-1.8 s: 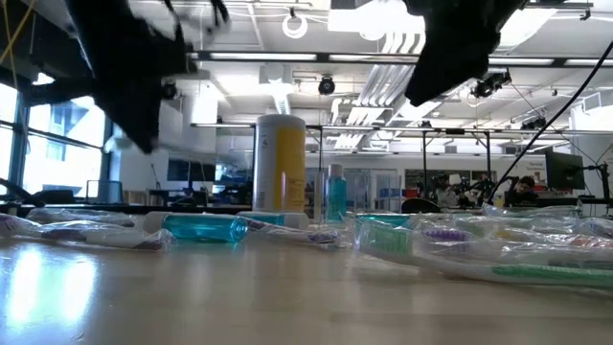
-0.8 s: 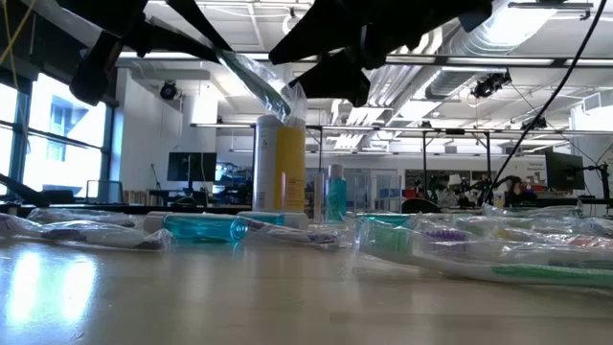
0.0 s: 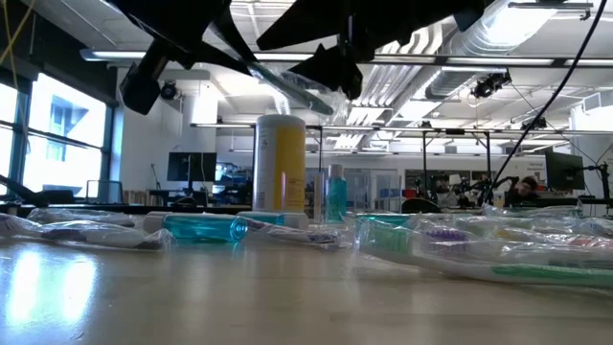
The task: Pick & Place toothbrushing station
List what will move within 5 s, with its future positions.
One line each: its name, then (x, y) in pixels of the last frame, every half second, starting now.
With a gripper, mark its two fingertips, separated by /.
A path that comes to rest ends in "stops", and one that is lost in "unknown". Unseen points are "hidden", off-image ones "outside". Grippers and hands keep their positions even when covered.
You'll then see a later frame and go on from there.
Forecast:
wrapped green and white toothbrush: (266, 75) (266, 75) (273, 81) (276, 85) (286, 100) (351, 75) (381, 63) (391, 59) (377, 77) (368, 112) (363, 140)
robot's left gripper: (258, 68)/(257, 70) (258, 68)/(256, 70) (261, 68)/(260, 70) (263, 68)/(262, 70) (268, 52)/(255, 75) (241, 27)/(228, 57) (189, 96)/(170, 106) (207, 86)/(192, 90) (205, 78)/(182, 76) stops
robot's right gripper: (262, 45)/(275, 82) (263, 54)/(275, 90) (255, 72)/(266, 108) (261, 90)/(261, 93) (264, 98)/(264, 99) (331, 77)/(332, 78) (395, 71)/(395, 71) (375, 61)/(375, 62) (362, 77)/(363, 77) (355, 125)/(355, 126) (349, 134)/(350, 135)

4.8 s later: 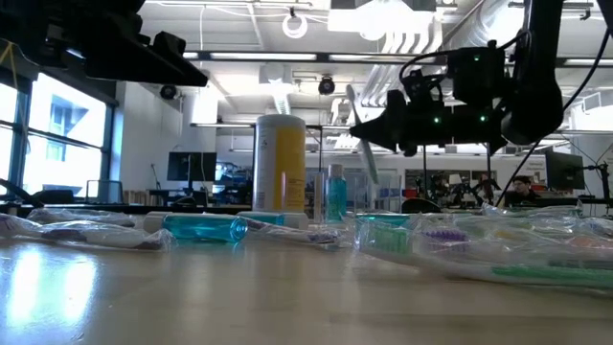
wrapped green and white toothbrush: (363, 134) (363, 148) (359, 158) (370, 161) stops
robot's left gripper: (205, 80)/(183, 76) (204, 82)/(182, 79) (202, 85)/(180, 82) (198, 95)/(178, 84) (215, 88)/(196, 77) (255, 118)/(245, 117) (290, 167)/(278, 172) (302, 196)/(290, 202) (315, 186)/(306, 192) (310, 189)/(301, 196) (303, 214)/(294, 223)
robot's right gripper: (349, 130)/(350, 131) (350, 144)/(352, 145) (347, 135)/(352, 141) (354, 66)/(355, 77) (402, 18)/(383, 42) outside/(400, 19) outside/(415, 10) outside/(418, 29) outside/(428, 23) (446, 1)/(416, 28) (439, 1)/(411, 25)

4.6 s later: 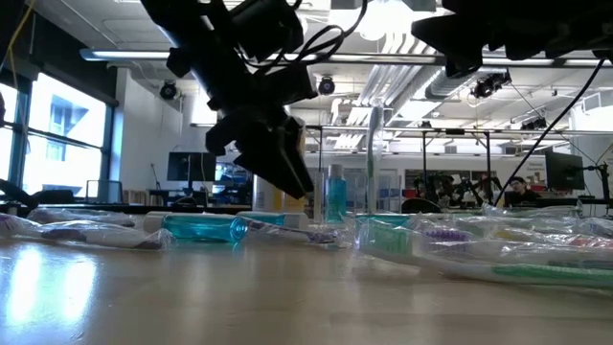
small blue mouthwash bottle: (269, 221) (269, 221) (268, 221) (267, 221) (266, 221) (265, 221) (257, 220) (230, 191) (219, 154) (200, 117) (180, 82)
robot's left gripper: (309, 192)/(300, 198) (303, 220)/(293, 229) (296, 234)/(288, 245) (276, 243)/(266, 255) (272, 246)/(262, 257) (269, 249)/(264, 254) (267, 236)/(262, 240) (269, 179)/(262, 180) (254, 146)/(246, 146) (233, 100)/(222, 99) (212, 66)/(200, 64)
robot's right gripper: (446, 0)/(416, 27) (432, 7)/(407, 29) (429, 8)/(404, 31) (429, 9)/(404, 31) (429, 9)/(404, 31) (426, 16)/(402, 37) (414, 42)/(395, 61) (415, 45)/(396, 65) (416, 51)/(397, 70) (415, 44)/(396, 64) (429, 42)/(406, 68)

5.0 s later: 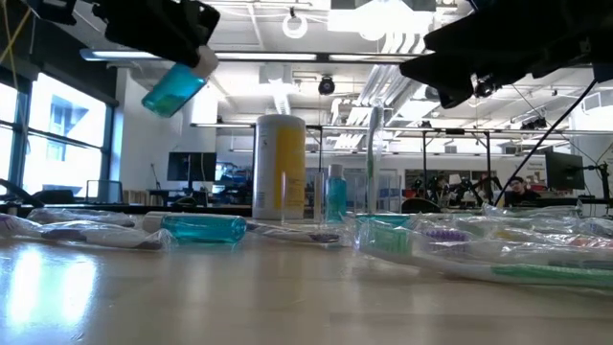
small blue mouthwash bottle: (180, 82) (202, 86) (208, 68) (209, 62) (214, 62) (226, 65) (239, 40) (268, 25) (297, 32) (320, 64) (344, 90)
robot's left gripper: (212, 66)/(200, 64) (226, 67)/(215, 64) (228, 26)/(216, 21) (228, 29)/(215, 23) (229, 27)/(216, 22) (241, 30)/(229, 25) (254, 13)/(240, 7) outside (306, 7)/(296, 4) (338, 34)/(330, 31) (354, 67)/(352, 63)
robot's right gripper: (429, 42)/(406, 68) (420, 35)/(401, 62) (410, 58)/(392, 83) (408, 58)/(390, 82) (405, 61)/(388, 82) (399, 68)/(384, 88) (407, 62)/(388, 83) (400, 67)/(384, 86) (393, 73)/(381, 90) (392, 66)/(380, 85) (404, 47)/(389, 65)

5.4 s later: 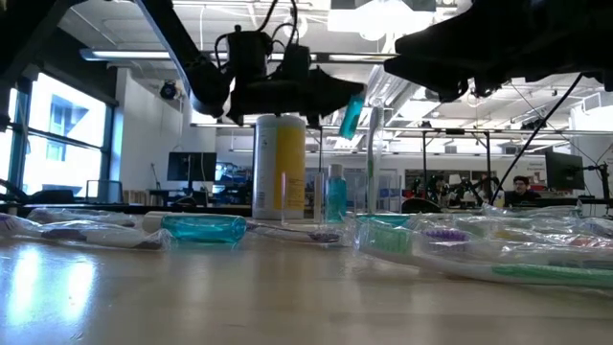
small blue mouthwash bottle: (353, 112) (351, 124) (352, 136) (353, 148) (353, 161) (347, 183) (334, 196) stops
robot's left gripper: (362, 92)/(362, 88) (360, 106)/(363, 102) (359, 126)/(363, 123) (360, 140)/(364, 137) (360, 139)/(364, 136) (360, 141)/(365, 136) (360, 141)/(365, 138) (363, 111)/(366, 106) (308, 123)/(308, 113) (301, 97)/(294, 82) (298, 95)/(291, 79)
robot's right gripper: (399, 46)/(388, 65) (416, 15)/(402, 41) (420, 11)/(405, 39) (422, 10)/(406, 39) (422, 10)/(406, 38) (422, 10)/(406, 39) (422, 10)/(406, 39) (445, 13)/(422, 42) (481, 97)/(464, 117) (541, 190)/(518, 193) (548, 245)/(522, 235)

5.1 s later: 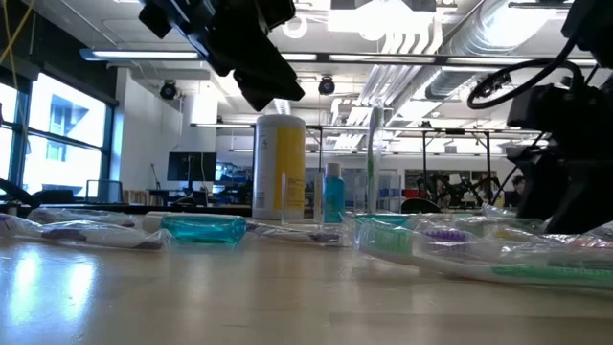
wrapped green and white toothbrush: (541, 231) (505, 189) (469, 132) (431, 31) (412, 22) (402, 24) (401, 21) (402, 24) (338, 54) (300, 117) (286, 142)
robot's left gripper: (299, 95)/(291, 81) (301, 100)/(296, 86) (318, 101)/(318, 89) (351, 30)/outside outside outside outside outside (327, 11)/(327, 10) (301, 93)/(301, 93) (288, 117)/(288, 117)
robot's right gripper: (541, 249)/(517, 238) (512, 237)/(510, 236) (444, 132)/(444, 131) (400, 0)/(399, 1) (380, 3)/(379, 4) (374, 3)/(374, 4) outside (376, 0)/(373, 6) (394, 21)/(402, 30) (406, 22)/(417, 28) (405, 31)/(416, 36)

